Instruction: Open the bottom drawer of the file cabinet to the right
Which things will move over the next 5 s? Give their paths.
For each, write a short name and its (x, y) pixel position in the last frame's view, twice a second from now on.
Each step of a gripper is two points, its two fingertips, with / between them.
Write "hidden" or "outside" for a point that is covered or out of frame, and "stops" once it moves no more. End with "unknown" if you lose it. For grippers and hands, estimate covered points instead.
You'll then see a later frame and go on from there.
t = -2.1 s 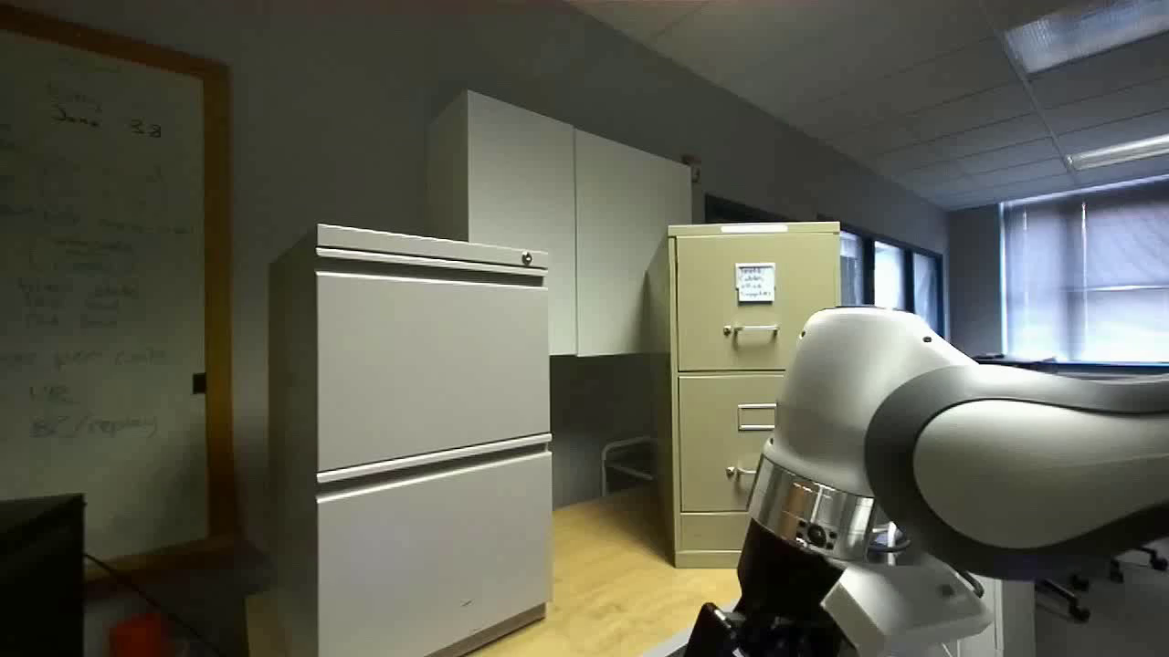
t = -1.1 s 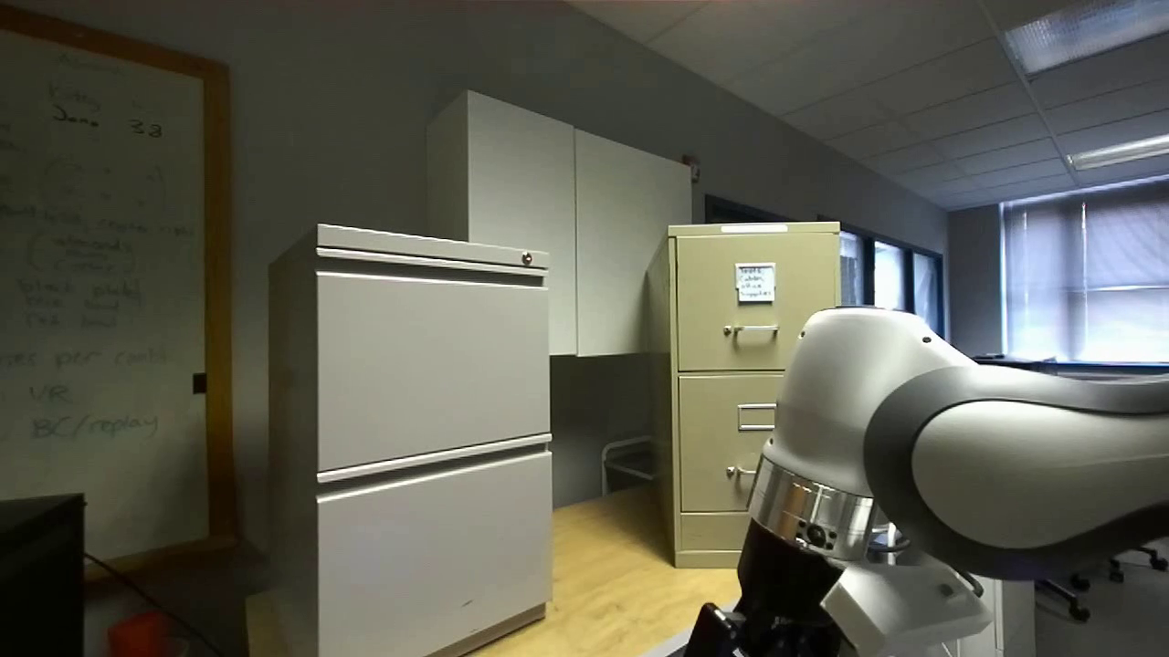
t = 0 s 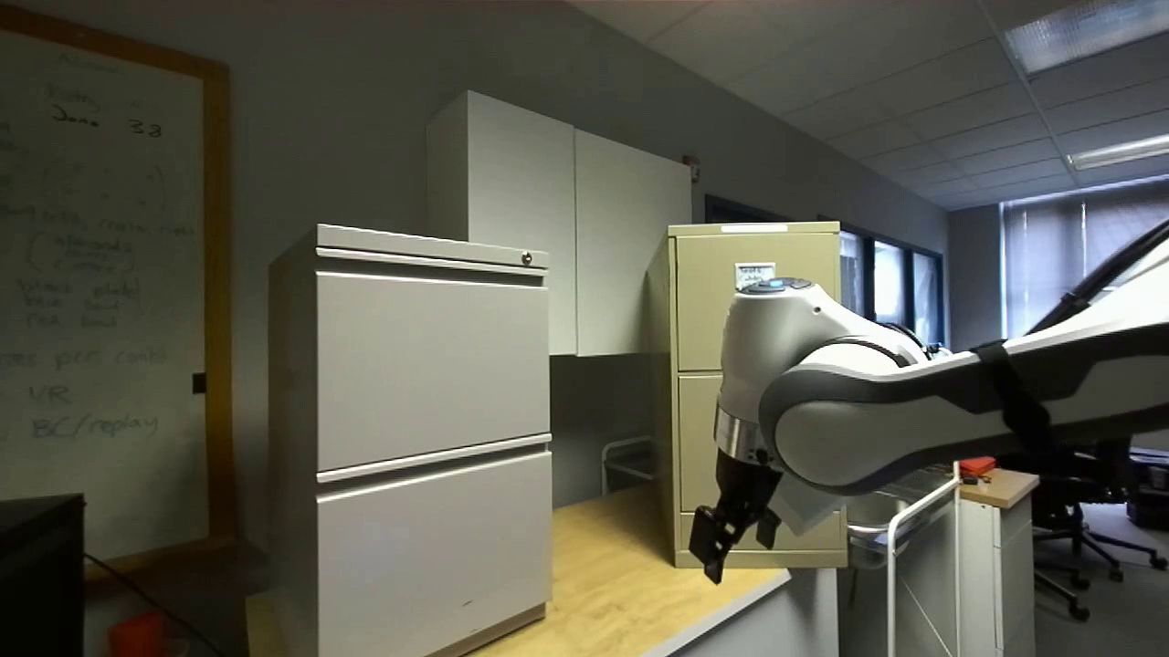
gripper: (765, 549)/(717, 580) (749, 473)/(714, 504) (730, 445)/(702, 475) (750, 429)/(725, 457) (756, 436)/(732, 463) (757, 452)/(734, 477) (760, 452)/(737, 477) (752, 463)/(729, 488) (754, 464)/(731, 489) (761, 472)/(738, 497) (762, 478)/(744, 497)

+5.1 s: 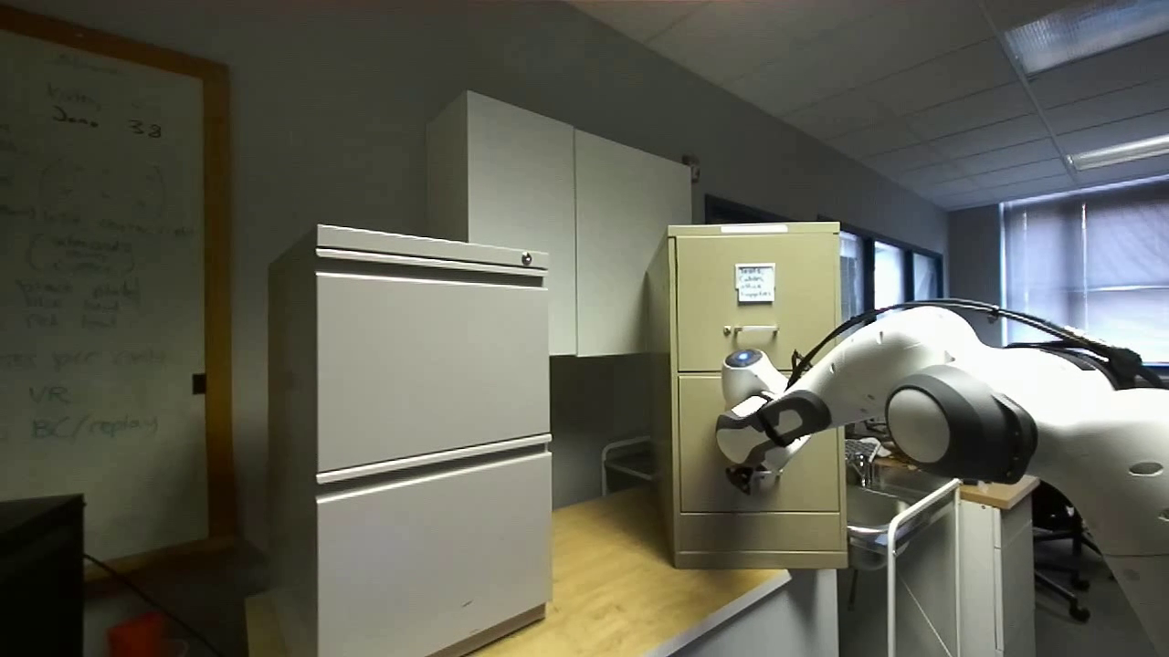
beige file cabinet drawer: (758, 443) (758, 443) (758, 443) (762, 447) (767, 451) (774, 457) (784, 466) (796, 478) (809, 490) (816, 496) (820, 500)
gripper: (762, 477)/(747, 492) (760, 478)/(752, 487) (758, 479)/(750, 487) (760, 482)/(752, 490) (765, 488)/(757, 496) (774, 497)/(765, 505) (785, 509)/(776, 518) (800, 525)/(790, 535) (811, 542)/(784, 565) (820, 552)/(782, 582) (822, 556)/(784, 586)

